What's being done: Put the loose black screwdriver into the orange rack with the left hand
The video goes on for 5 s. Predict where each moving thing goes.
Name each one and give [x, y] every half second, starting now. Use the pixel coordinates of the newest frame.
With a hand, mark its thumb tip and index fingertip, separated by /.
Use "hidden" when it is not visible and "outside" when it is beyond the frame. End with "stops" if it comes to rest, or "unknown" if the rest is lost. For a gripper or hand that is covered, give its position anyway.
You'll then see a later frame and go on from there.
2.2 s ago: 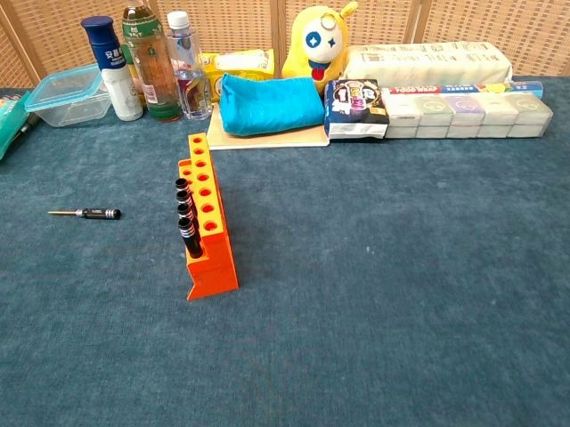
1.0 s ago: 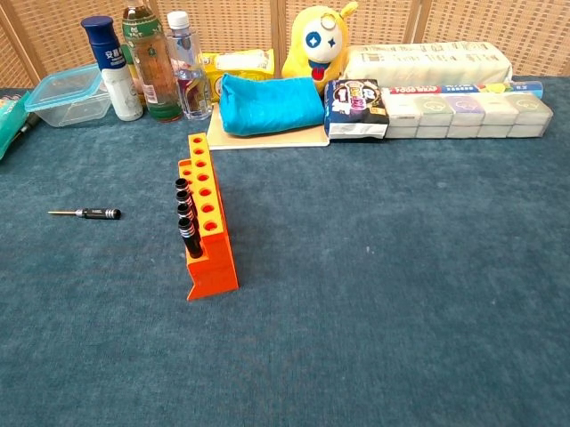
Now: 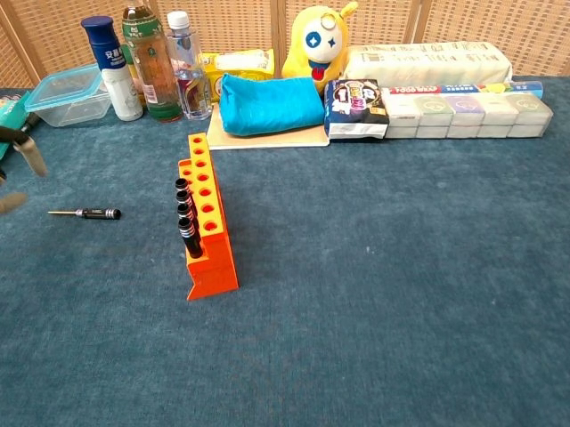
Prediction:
black screwdriver: [91, 213] [91, 213] [91, 213] [91, 213] [91, 213] [91, 213] [91, 213] [91, 213] [91, 210] [89, 201] [83, 184]
left robot hand: [25, 197]/[43, 173] [55, 219]/[69, 190] [72, 220]/[88, 193] [91, 221]/[105, 198] [98, 223]/[112, 202] [102, 221]/[116, 205] [104, 221]/[118, 208] [106, 222]/[120, 211] [107, 223]/[120, 214] [102, 217]/[115, 208] [79, 188]/[94, 178]

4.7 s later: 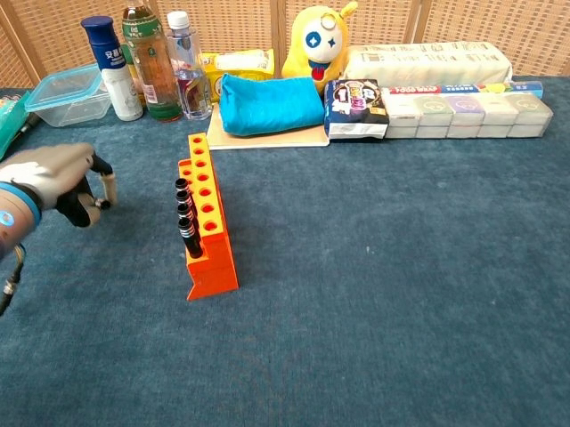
black screwdriver: [86, 197] [80, 175] [69, 140] [105, 127] [156, 142] [170, 153] [166, 155] [166, 157] [170, 162] [174, 166] [177, 172]
left robot hand: [98, 213]/[112, 204] [67, 171]/[81, 161] [48, 131]/[61, 121] [86, 117]/[100, 109] [141, 131]/[155, 124] [157, 141]/[171, 136] [153, 144]/[168, 139] [154, 146]/[168, 141] [159, 151]/[173, 147] [162, 156]/[176, 151] [167, 161]/[181, 156]

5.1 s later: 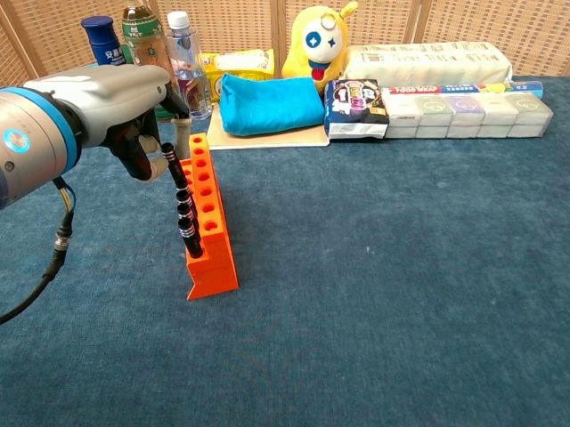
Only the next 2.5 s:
black screwdriver: [178, 173] [178, 175] [186, 189] stops
left robot hand: [167, 162]/[183, 157] [168, 165]/[183, 159] [171, 171]/[195, 141] [129, 140]/[149, 105] [69, 108]/[77, 80] outside

